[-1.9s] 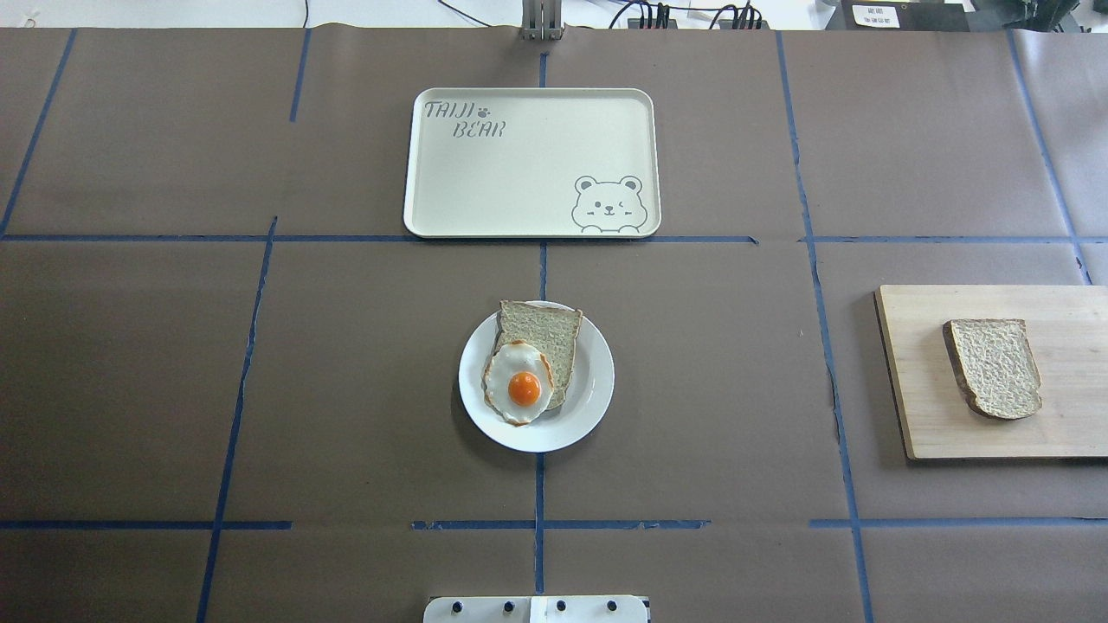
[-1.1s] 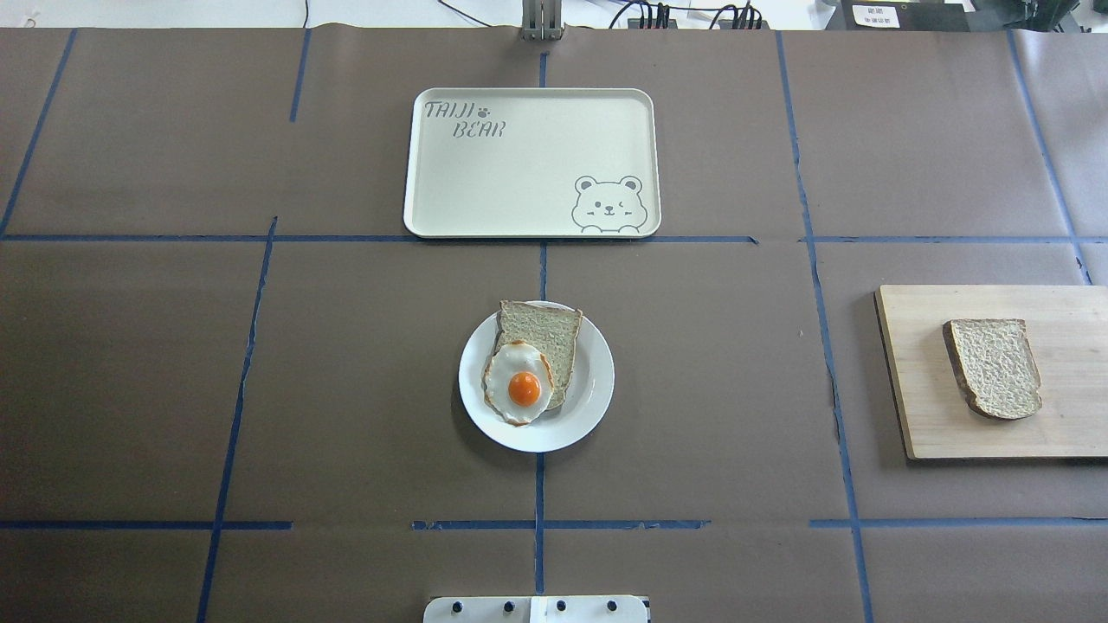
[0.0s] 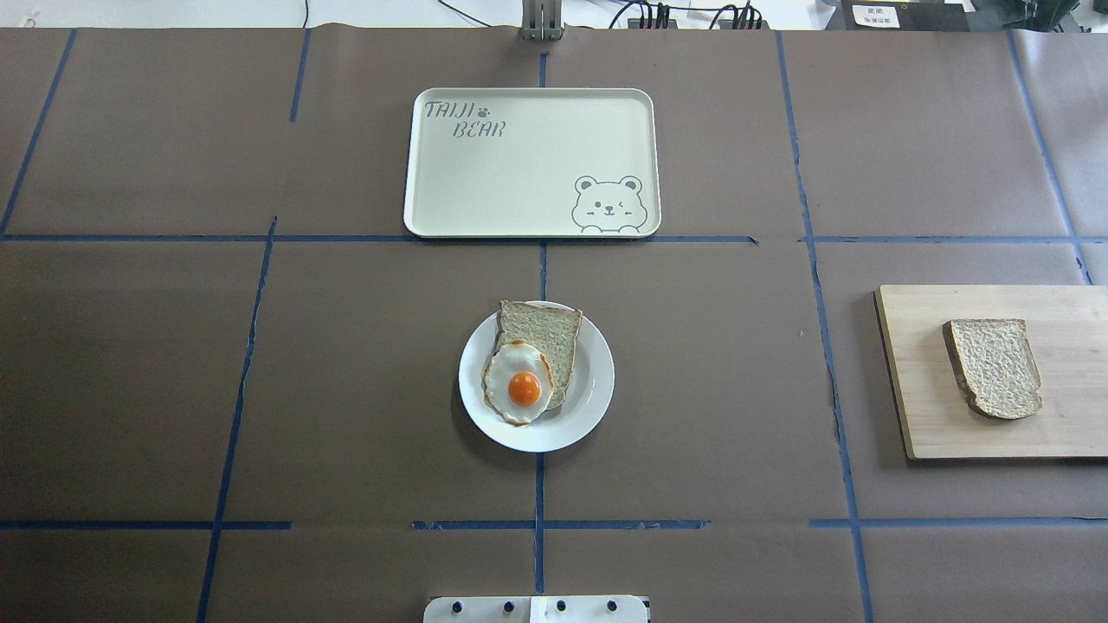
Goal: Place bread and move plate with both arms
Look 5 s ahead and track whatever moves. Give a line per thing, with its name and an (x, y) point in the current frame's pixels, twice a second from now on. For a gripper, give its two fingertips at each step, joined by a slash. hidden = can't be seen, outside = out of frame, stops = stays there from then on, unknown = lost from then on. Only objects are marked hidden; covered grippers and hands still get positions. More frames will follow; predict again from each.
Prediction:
robot's right gripper: outside outside outside (1049, 309)/outside (1018, 344)/(1075, 352) (1023, 354)/(1072, 361) (1030, 357)/(1052, 360) (1025, 358)/(1049, 361) (1027, 360)/(1044, 362) (1036, 362)/(1039, 362) (1043, 341)/(1047, 341)

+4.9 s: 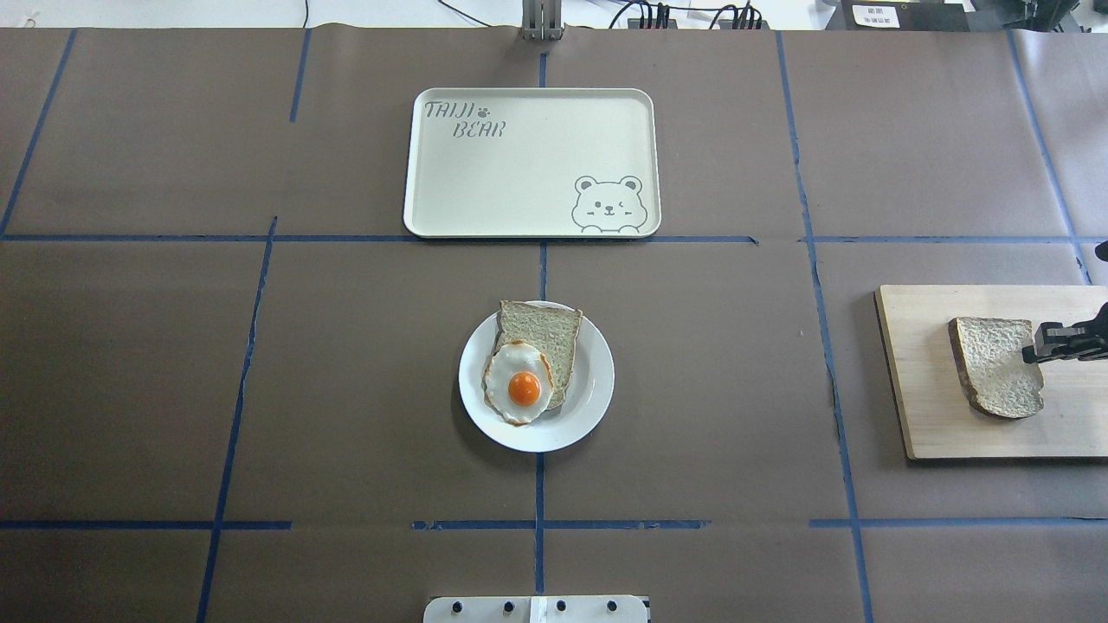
brown-crusted bread slice: (997, 367) (1000, 309) (876, 244) (681, 228) (537, 305) (509, 363) (518, 366) (526, 369) stops
robot's left gripper: outside outside outside outside outside outside outside outside outside outside (40, 254)/(90, 240)
robot's right gripper: (1038, 354)/(1042, 355) (1056, 297)/(1058, 297) (962, 215)/(963, 215) (728, 212)/(730, 214) (578, 291)/(580, 292) (546, 354)/(548, 354) (561, 364)/(563, 365) (568, 354)/(581, 358) (584, 298)/(635, 315) (675, 240)/(744, 251) (785, 226)/(859, 217)

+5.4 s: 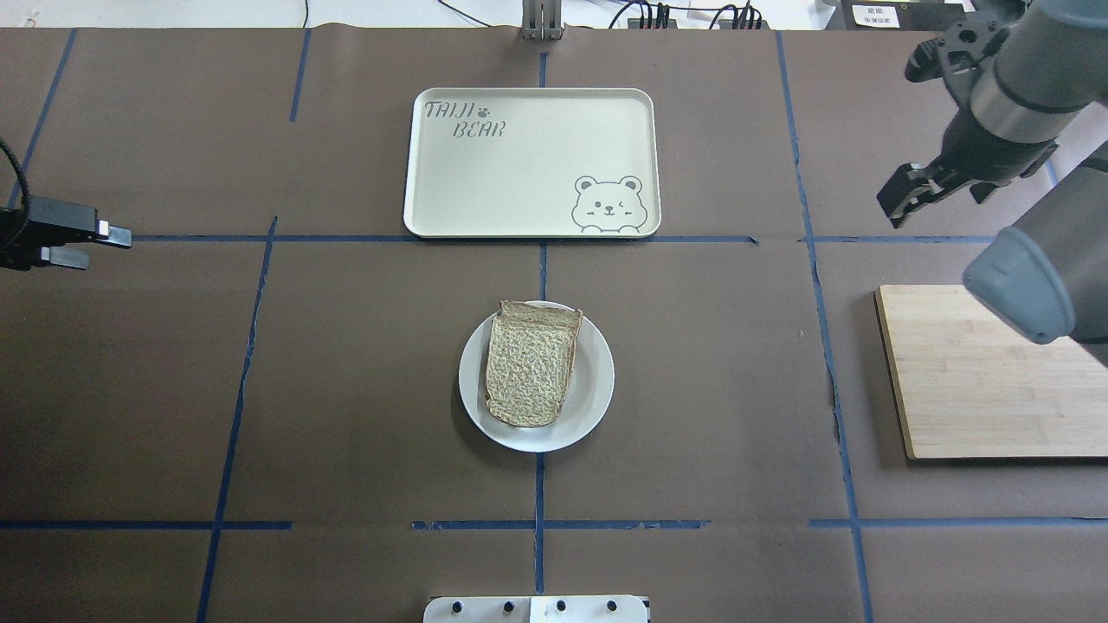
brown-crusted bread slice: (530, 369) (530, 369) (530, 369) (530, 369) (530, 369) (530, 369) (530, 369) (530, 369) (532, 370) (540, 359) (547, 305)
white round plate: (537, 376) (537, 376) (537, 376) (537, 376) (537, 376) (537, 376) (537, 376) (537, 376) (539, 376) (544, 366) (551, 316)
pale bread slice: (537, 355) (537, 355) (537, 355) (537, 355) (537, 355) (537, 355) (537, 355) (537, 355) (538, 355) (543, 346) (548, 297)
robot's left gripper: (100, 262)/(140, 242) (234, 293)/(262, 259) (355, 330)/(375, 291) (420, 363)/(434, 344) (443, 382)/(458, 363) (464, 401)/(479, 384) (472, 401)/(485, 386) (484, 412)/(496, 400) (494, 409)/(497, 405) (500, 393)/(502, 390) (511, 364)/(512, 362)
robot's right gripper: (900, 222)/(976, 199) (1071, 230)/outside (1084, 196)/outside outside outside outside outside outside outside outside outside

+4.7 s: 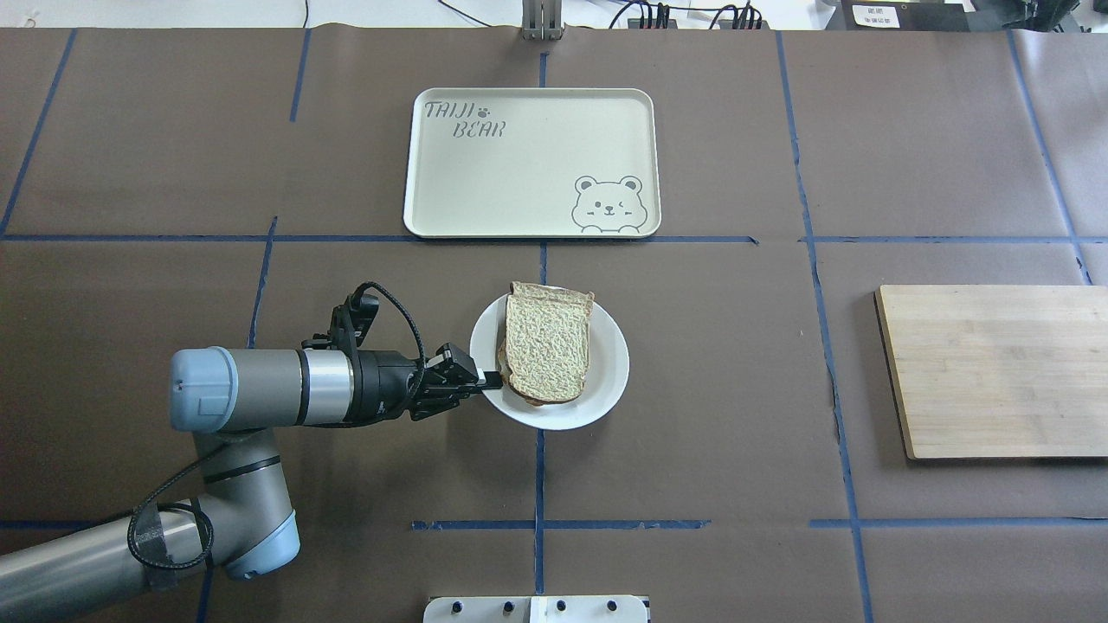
brown-crusted bread slice: (547, 348) (547, 271) (539, 205) (530, 140) (526, 135) (512, 135) stops
white round plate: (549, 356) (553, 285) (546, 218) (537, 152) (533, 147) (518, 147) stops
pale bread slice: (549, 337) (547, 266) (538, 202) (529, 140) (525, 135) (511, 133) stops
robot's left gripper: (504, 384)/(506, 382) (516, 329)/(517, 327) (508, 230)/(508, 227) (520, 191)/(521, 189) (511, 186)/(513, 183) (449, 188)/(467, 148) (298, 152)/(338, 106) (131, 137)/(198, 117) outside/(71, 127) outside outside

